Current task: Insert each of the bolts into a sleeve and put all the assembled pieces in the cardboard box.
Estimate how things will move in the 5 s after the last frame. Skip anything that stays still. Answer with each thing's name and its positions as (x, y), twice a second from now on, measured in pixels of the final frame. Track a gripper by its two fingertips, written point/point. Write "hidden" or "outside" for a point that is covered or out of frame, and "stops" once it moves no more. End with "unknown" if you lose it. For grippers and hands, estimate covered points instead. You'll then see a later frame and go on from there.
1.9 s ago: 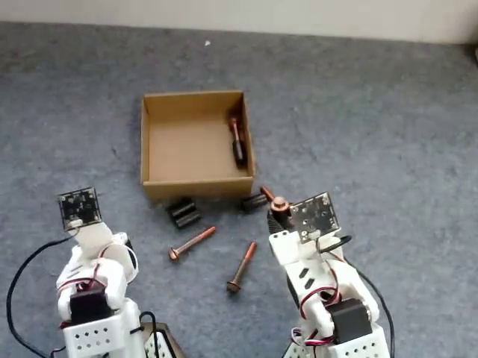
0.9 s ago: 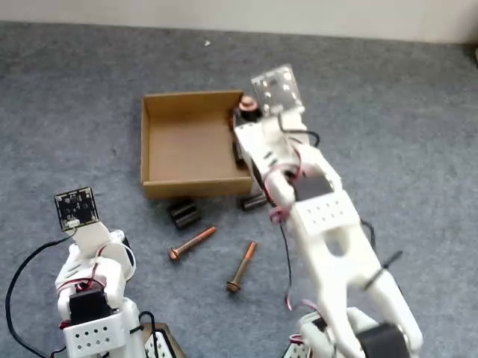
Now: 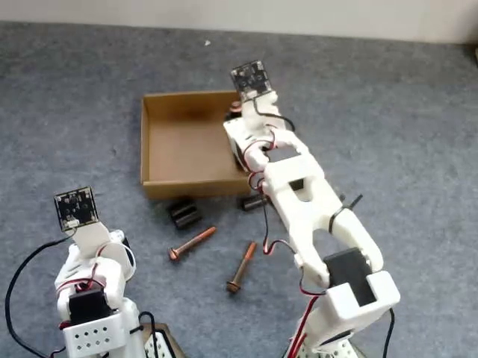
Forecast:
copper bolt: (236, 112) (213, 143) (179, 155) (164, 160) stops
black sleeve: (235, 119) (216, 156) (185, 166) (170, 171) (170, 171) (170, 171) (170, 171) (170, 171) (170, 171) hidden hidden
black sleeve: (187, 218) (187, 218) (187, 218) (187, 218) (187, 218) hidden hidden hidden (173, 232) (174, 236) (176, 240)
right gripper: (228, 119)/(245, 116) (233, 105)/(259, 107) (247, 138)/(272, 136) (238, 180)/(261, 175) (205, 214)/(227, 207) (182, 220)/(202, 215) (178, 218)/(197, 215) (181, 220)/(199, 217) (183, 222)/(200, 220) (178, 230)/(194, 222) (170, 239)/(187, 225)

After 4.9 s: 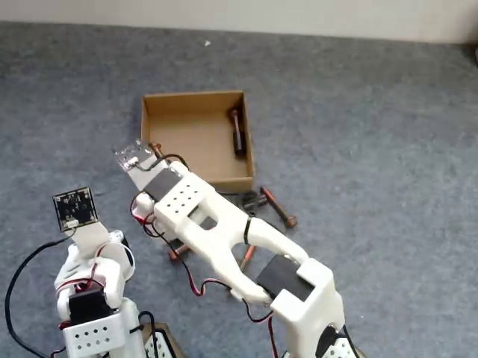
left gripper: (106, 236)/(116, 234) (106, 236)/(116, 234) (106, 236)/(116, 234) (106, 236)/(116, 234) (106, 236)/(116, 235) (107, 234)/(117, 234) (116, 225)/(127, 228) (159, 211)/(168, 219) (231, 194)/(233, 211) (263, 199)/(263, 215) (271, 204)/(270, 219)
right gripper: (170, 239)/(187, 225) (169, 241)/(187, 225) (171, 244)/(185, 232) (189, 222)/(202, 212) (250, 209)/(265, 204) (313, 220)/(329, 220) (332, 236)/(349, 239) (340, 240)/(355, 246) (355, 239)/(368, 248) (360, 237)/(372, 247) (360, 237)/(373, 247)

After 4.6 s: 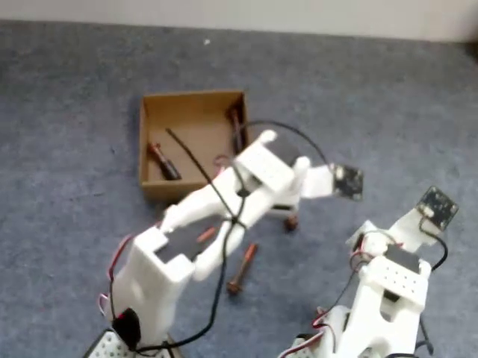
black sleeve: hidden hidden hidden hidden hidden hidden hidden (351, 197) (335, 193) (308, 186) (270, 201)
copper bolt: (279, 207) (279, 207) (279, 207) hidden hidden hidden hidden hidden hidden (128, 170) (142, 188)
left gripper: (267, 201)/(267, 217) (272, 205)/(271, 220) (277, 208)/(275, 221) (279, 210)/(278, 219) (282, 207)/(281, 217) (286, 182)/(287, 192) (262, 130)/(269, 139) (213, 116)/(224, 126) (163, 137)/(179, 144) (118, 167)/(139, 169) (128, 183)/(147, 179)
right gripper: (360, 237)/(373, 247) (360, 237)/(373, 247) (360, 237)/(373, 247) (360, 237)/(373, 247) (360, 237)/(373, 247) (360, 237)/(373, 247) (356, 231)/(370, 240) (347, 208)/(363, 215) (325, 193)/(343, 197) (296, 186)/(316, 191) (259, 203)/(279, 202)

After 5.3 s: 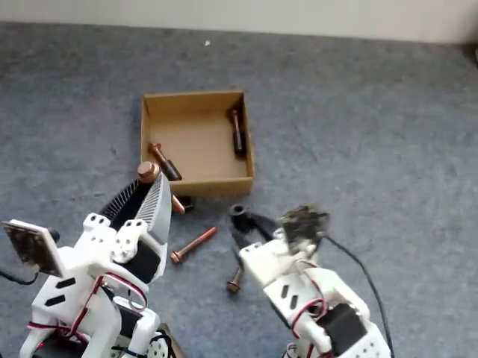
black sleeve: (240, 218) (196, 235) (194, 227) (203, 219) (206, 218) (209, 216) (217, 216) (261, 195) (266, 189) (242, 159) (220, 145)
copper bolt: (161, 188) (169, 192) (179, 196) (183, 194) (189, 196) (200, 206) (217, 207) (261, 189) (266, 182) (241, 153) (218, 140)
left gripper: (145, 180)/(161, 175) (150, 182)/(167, 176) (161, 186)/(179, 180) (166, 184)/(183, 177) (175, 189)/(192, 184) (190, 204)/(208, 202) (187, 206)/(229, 226) (113, 208)/(123, 210) (111, 233)/(121, 230) (112, 229)/(124, 227) (112, 226)/(124, 225)
right gripper: (231, 223)/(249, 215) (189, 244)/(206, 226) (186, 237)/(204, 217) (193, 228)/(208, 208) (198, 229)/(211, 207) (204, 230)/(215, 204) (214, 225)/(228, 197) (253, 194)/(273, 182) (256, 190)/(277, 182) (232, 163)/(252, 154) (211, 149)/(229, 143)

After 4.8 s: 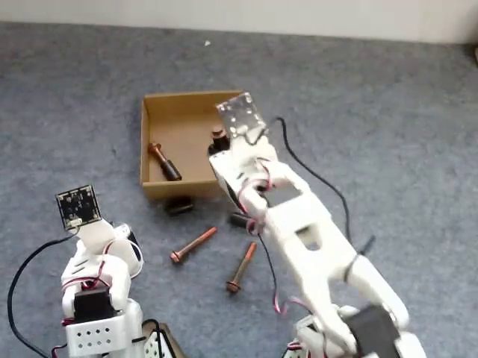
black sleeve: (221, 143) (217, 147) hidden hidden hidden (226, 169) stops
copper bolt: (220, 138) (216, 142) (224, 154) (220, 157) (217, 160) stops
black sleeve: (243, 221) (243, 221) (243, 221) hidden hidden hidden hidden (260, 203) (284, 209) (322, 219) (331, 219)
left gripper: (112, 226)/(124, 225) (112, 226)/(124, 225) (112, 226)/(124, 225) (112, 226)/(124, 225) (111, 226)/(123, 225) (111, 226)/(123, 225) (111, 226)/(123, 225) (111, 226)/(123, 225) (110, 227)/(122, 226) (107, 227)/(119, 224) (105, 199)/(117, 196)
right gripper: (211, 148)/(230, 141) (211, 152)/(227, 146) (219, 163)/(242, 154) (227, 200)/(248, 186) (234, 230)/(252, 212) (236, 229)/(249, 213) (238, 229)/(249, 214) (249, 216)/(262, 205) (278, 213)/(294, 207) (313, 221)/(331, 220) (322, 218)/(340, 222)

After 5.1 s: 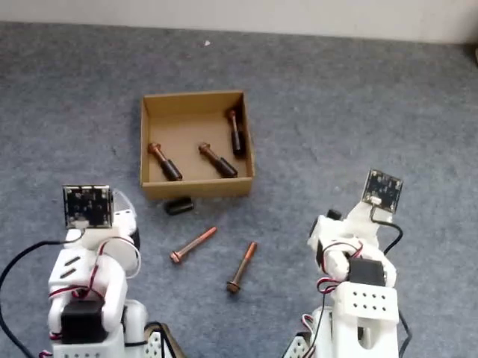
black sleeve: (333, 219) (341, 218) stops
copper bolt: (193, 245) (193, 245) (193, 245) (193, 245) (195, 246) (173, 236) (145, 239) (136, 248) stops
left gripper: (105, 194)/(116, 191) (146, 199)/(166, 202) (182, 207)/(208, 215) (199, 227)/(221, 239) (197, 226)/(211, 232) (163, 218)/(174, 217) (125, 227)/(141, 216) (110, 231)/(145, 214) (116, 231)/(150, 226) (129, 238)/(144, 253) (137, 242)/(140, 269)
right gripper: (323, 218)/(341, 222) (331, 217)/(349, 222) (337, 216)/(355, 223) stops

